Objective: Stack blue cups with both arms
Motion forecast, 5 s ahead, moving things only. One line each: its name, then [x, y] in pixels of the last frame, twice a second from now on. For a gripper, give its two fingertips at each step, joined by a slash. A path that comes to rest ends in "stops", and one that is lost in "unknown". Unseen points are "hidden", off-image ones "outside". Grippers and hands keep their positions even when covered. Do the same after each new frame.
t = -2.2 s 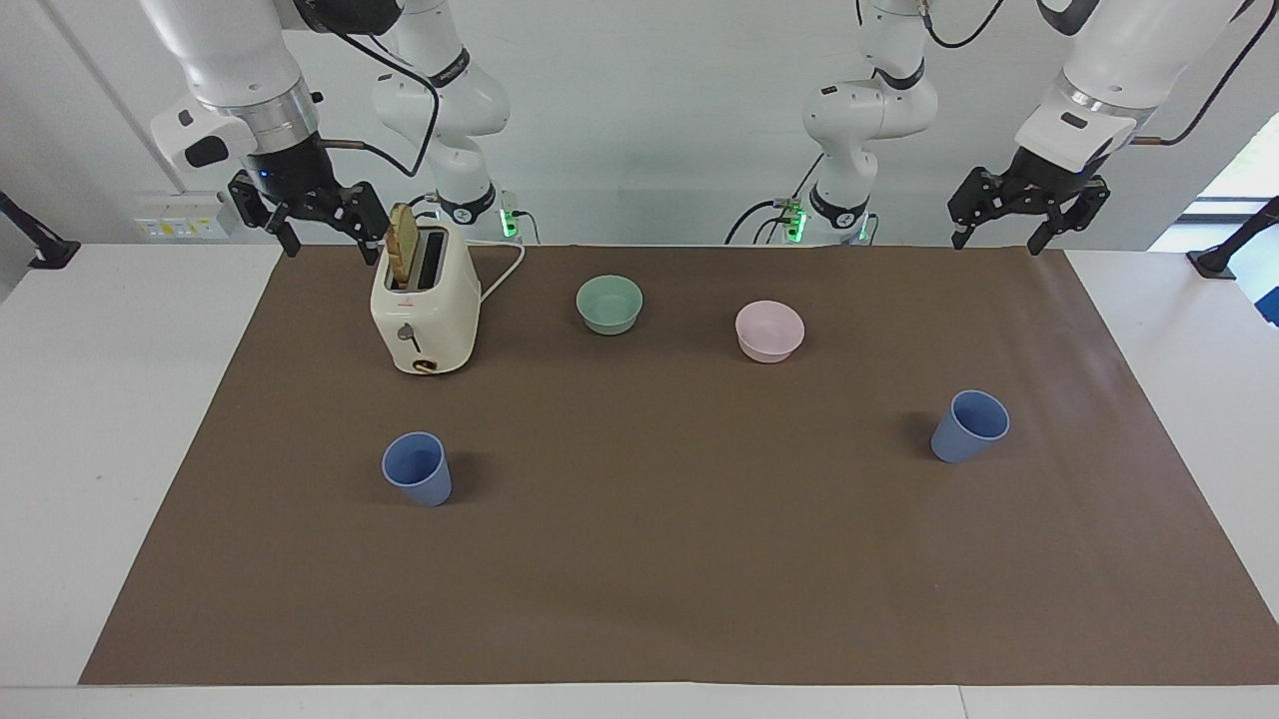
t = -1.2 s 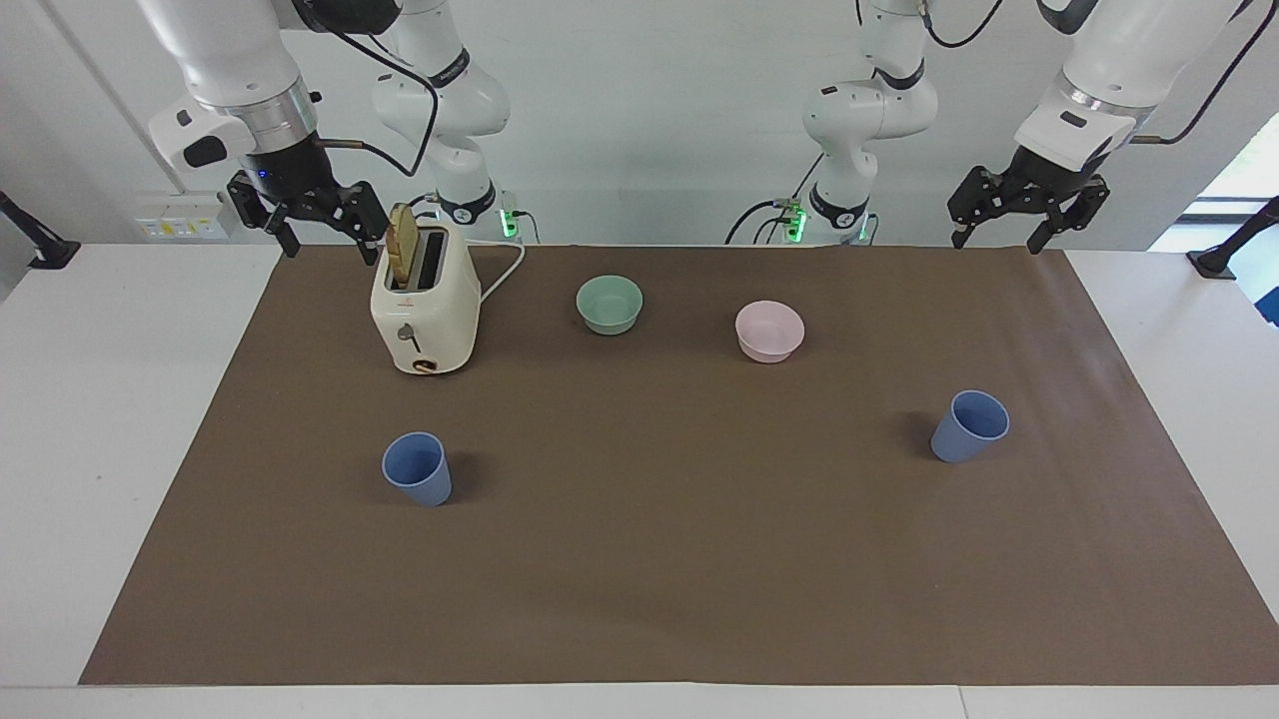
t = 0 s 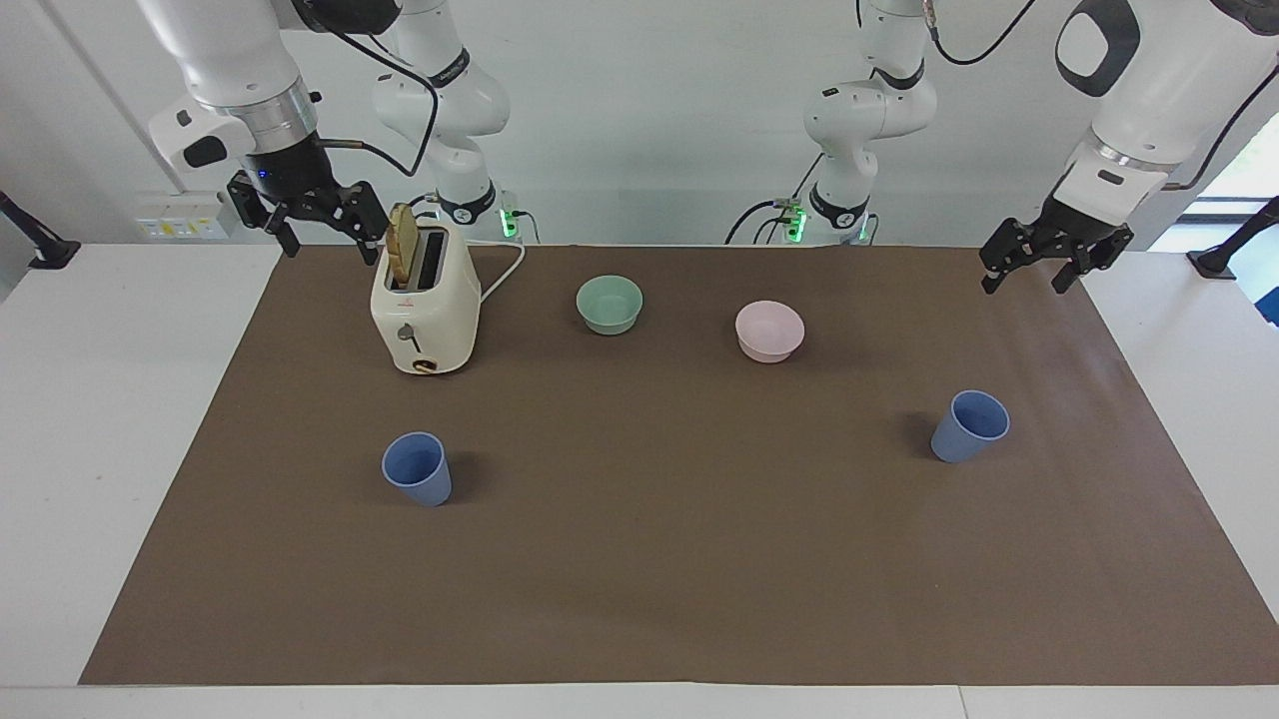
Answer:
blue plastic cup: [969, 425] [969, 425] [969, 425] [969, 425] [970, 426] [976, 427] [968, 422] [863, 411] [758, 405] [704, 414] [689, 419]
robot's left gripper: [992, 288]/[1058, 287] [1036, 341]/[1094, 334] [1000, 406]/[1048, 393] [981, 416]/[1027, 403] [982, 422]/[1015, 412] [998, 421]/[1001, 420] [1003, 408]/[1005, 407] [880, 399]/[882, 398] [769, 396]/[771, 395] [722, 409]/[724, 408] [706, 414]/[709, 414]

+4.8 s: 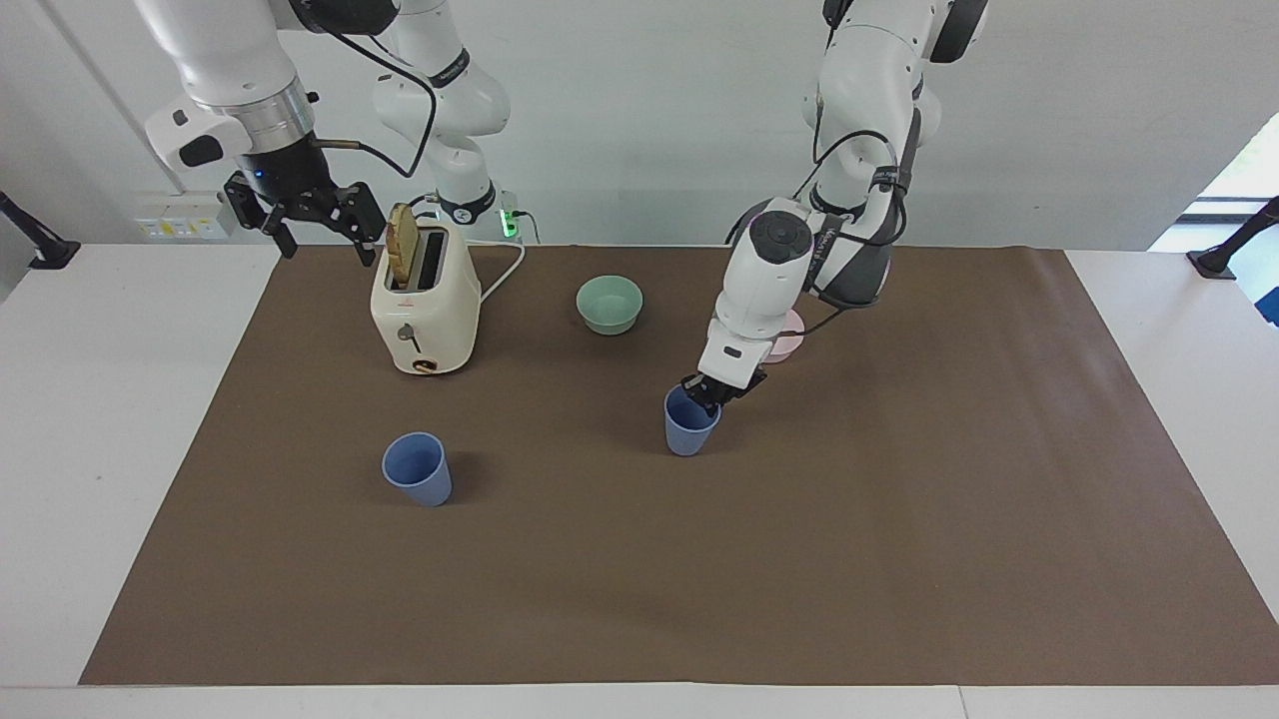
robot's left gripper: [711, 414]/[713, 413] [698, 417]/[725, 410] [772, 403]/[828, 391] [895, 355]/[958, 350] [945, 300]/[1013, 301] [959, 273]/[1029, 274] [975, 257]/[1044, 256] stops
robot's right gripper: [294, 253]/[367, 261] [294, 253]/[367, 261] [299, 251]/[372, 259] [299, 252]/[372, 259] [290, 256]/[364, 263] [285, 263]/[359, 271] [282, 341]/[355, 348] [319, 443]/[385, 446] [346, 451]/[404, 452] [363, 460]/[408, 461] [383, 462]/[387, 462]

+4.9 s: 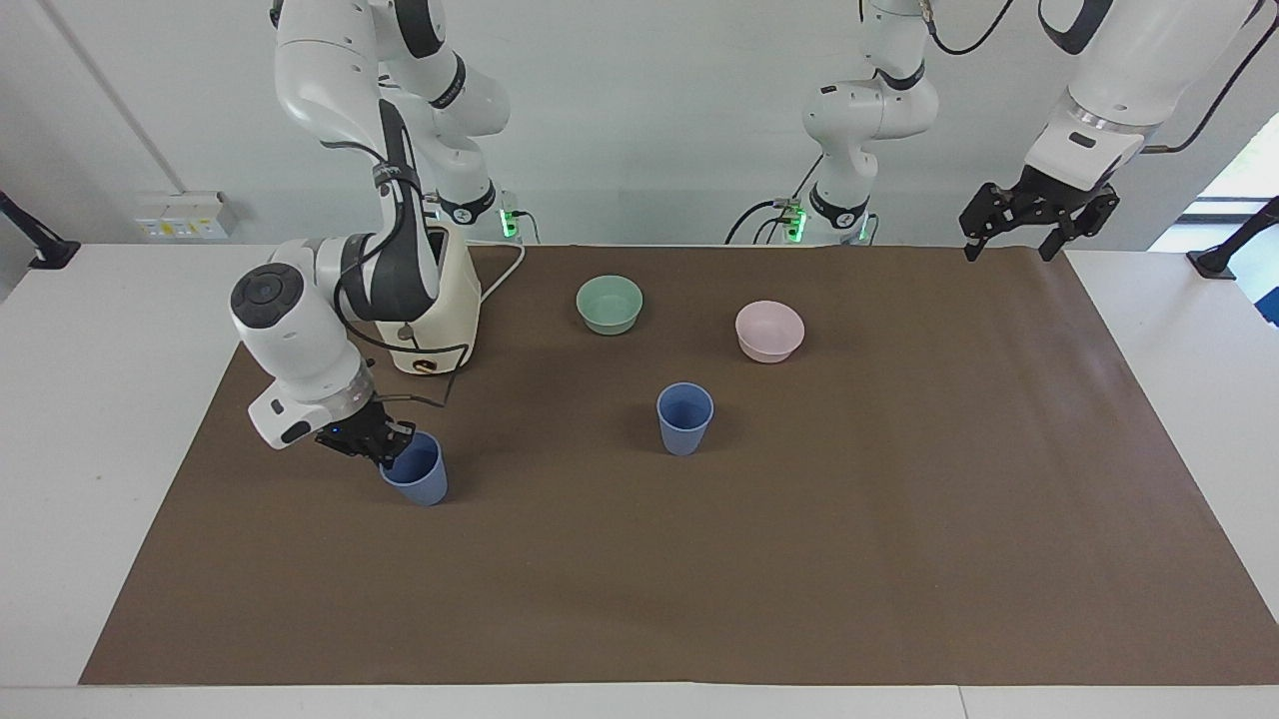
blue plastic cup: [414, 467] [425, 417] [553, 366] [650, 349] [682, 368] [685, 388] [685, 408] stops
robot's right gripper: [383, 463]/[389, 463] [392, 410]/[395, 410] [482, 324]/[485, 324] [648, 339]/[651, 338] [652, 363]/[655, 362] [657, 383]/[660, 383] [640, 387]/[679, 381] [524, 311]/[592, 310] [404, 250]/[474, 254] [377, 250]/[448, 256] [339, 256]/[412, 262]

